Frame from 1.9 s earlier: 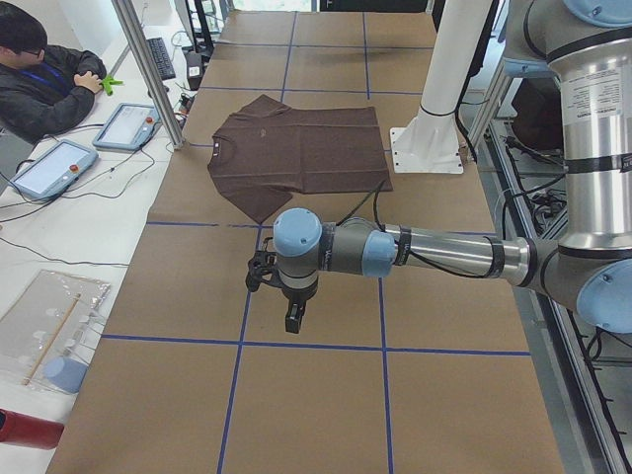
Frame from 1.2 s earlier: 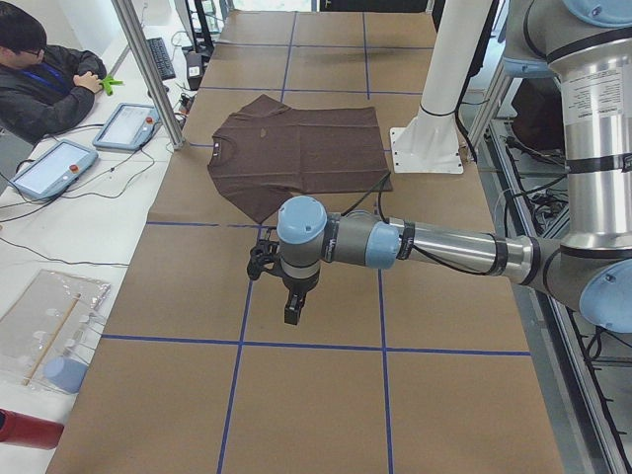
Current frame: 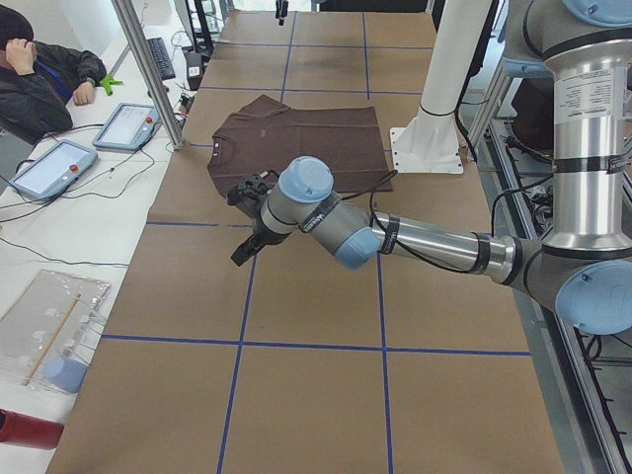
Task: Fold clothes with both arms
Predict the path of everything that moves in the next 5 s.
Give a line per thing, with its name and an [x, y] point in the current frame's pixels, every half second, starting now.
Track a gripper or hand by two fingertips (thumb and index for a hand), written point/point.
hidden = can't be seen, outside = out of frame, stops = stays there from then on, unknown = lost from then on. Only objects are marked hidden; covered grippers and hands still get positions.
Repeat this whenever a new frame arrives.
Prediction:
human hand on the left: [14, 42]/[24, 39] [11, 44]/[17, 39] [7, 46]/[11, 38] [4, 47]/[4, 38] stops
robot's right gripper: [280, 27]/[276, 20] [258, 59]/[259, 51] [253, 87]/[255, 80] [258, 98]/[259, 90] [259, 99]/[261, 92] [260, 100]/[261, 92] [260, 101]/[262, 93] [260, 101]/[262, 94] [259, 99]/[260, 98] [257, 98]/[257, 98] [254, 106]/[254, 106]

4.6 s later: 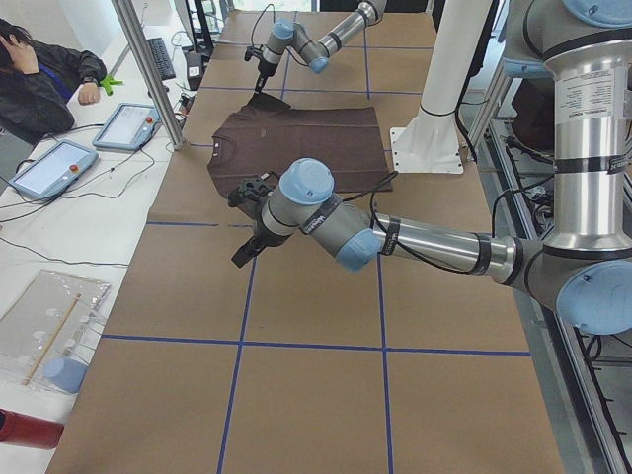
robot's left gripper: [240, 262]/[266, 241] [240, 263]/[266, 241] [239, 261]/[265, 239] [234, 228]/[260, 208] [246, 200]/[263, 180] [250, 210]/[254, 197] [247, 222]/[250, 213] [249, 221]/[252, 213] [254, 222]/[256, 214] stops
robot's right gripper: [255, 98]/[255, 98] [254, 109]/[254, 109] [255, 112]/[256, 111] [252, 102]/[255, 94] [255, 74]/[257, 64] [257, 65]/[258, 56] stops

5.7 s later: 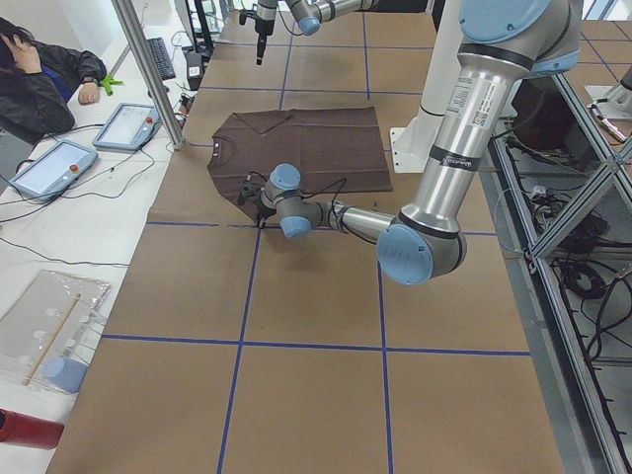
robot's left gripper: [257, 224]/[258, 218] [258, 215]/[258, 215] [258, 191]/[258, 190] [258, 172]/[258, 171] [255, 168]/[255, 168] [257, 161]/[261, 150] [283, 156]/[290, 138] [326, 161]/[331, 140] [366, 173]/[366, 156] [387, 185]/[385, 175] [390, 192]/[388, 183]
robot's right gripper: [259, 65]/[260, 56] [259, 65]/[260, 56] [259, 65]/[260, 55] [259, 66]/[260, 56] [259, 66]/[261, 57] [260, 66]/[261, 57] [285, 74]/[286, 66] [319, 79]/[322, 71] [347, 85]/[349, 77] [351, 86]/[354, 79] [352, 86]/[354, 79]

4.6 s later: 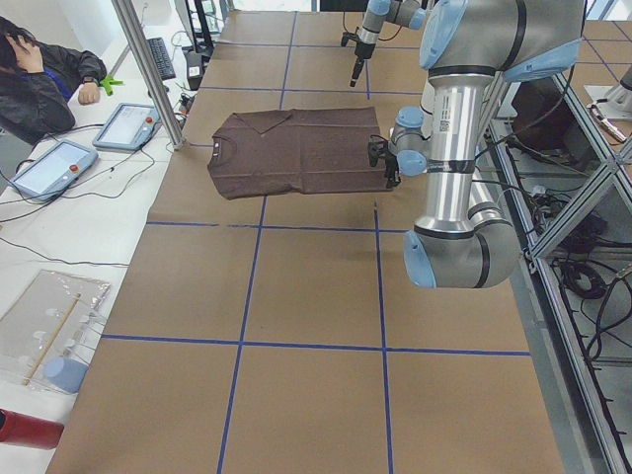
robot's left gripper: [388, 187]/[387, 177] [391, 193]/[389, 184] [395, 192]/[393, 184] [394, 187]/[394, 187] [393, 187]/[392, 182] [393, 190]/[392, 180] [392, 190]/[390, 181] stops

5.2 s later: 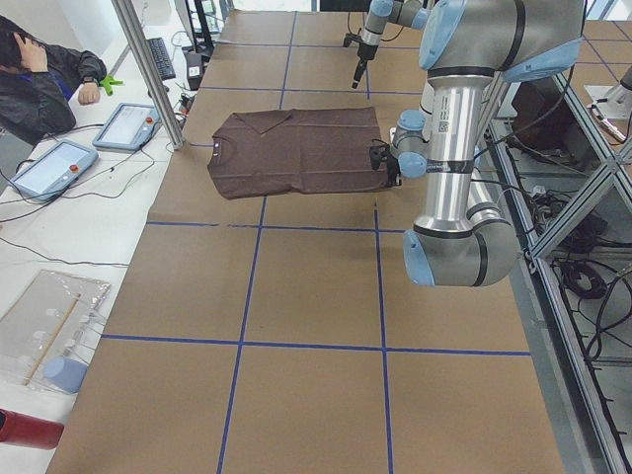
brown T-shirt: [297, 153] [297, 153] [297, 153] [297, 153] [297, 153] [297, 153] [297, 153] [298, 152] [298, 150] [318, 144] [316, 143]
robot's left gripper: [389, 186]/[388, 185] [385, 183]/[385, 183] [383, 182]/[383, 182] [383, 182]/[383, 182] [383, 182]/[383, 182] [383, 182]/[382, 182] [382, 182]/[382, 181] [382, 180]/[382, 180] [384, 175]/[384, 174] [401, 146]/[401, 145] [382, 137]/[382, 137]
robot's right gripper: [356, 90]/[359, 84] [365, 98]/[368, 91] [369, 106]/[371, 100] [370, 108]/[372, 101] [371, 109]/[373, 103] [371, 111]/[372, 105] [371, 111]/[372, 105] [371, 109]/[371, 108] [372, 101]/[372, 101] [385, 68]/[385, 68] [371, 60]/[371, 60]

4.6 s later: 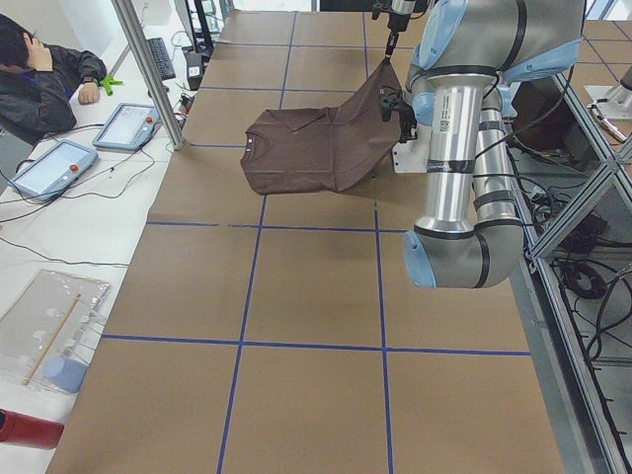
brown T-shirt: [324, 142] [313, 143] [303, 144] [295, 146] [293, 147] stops
human hand on the left: [26, 48]/[24, 35] [23, 48]/[21, 35] [21, 48]/[18, 35] [19, 49]/[17, 39] [18, 57]/[20, 53] [16, 64]/[22, 67] [14, 64]/[23, 68] [12, 60]/[22, 59] [10, 60]/[19, 59] stops
robot's left gripper: [402, 143]/[402, 142] [368, 136]/[368, 136] [318, 142]/[318, 142] [285, 155]/[285, 154] [270, 171]/[270, 171] [264, 183]/[265, 182] [263, 181]/[264, 179] [274, 183]/[281, 166] [307, 192]/[312, 173] [324, 190]/[325, 183] [331, 190]/[332, 183]
robot's right gripper: [386, 64]/[386, 63] [362, 61]/[362, 60] [324, 59]/[324, 59] [293, 71]/[293, 71] [271, 92]/[271, 92] [270, 98]/[270, 98] [271, 101]/[273, 99] [269, 100]/[275, 89] [270, 96]/[275, 85] stops

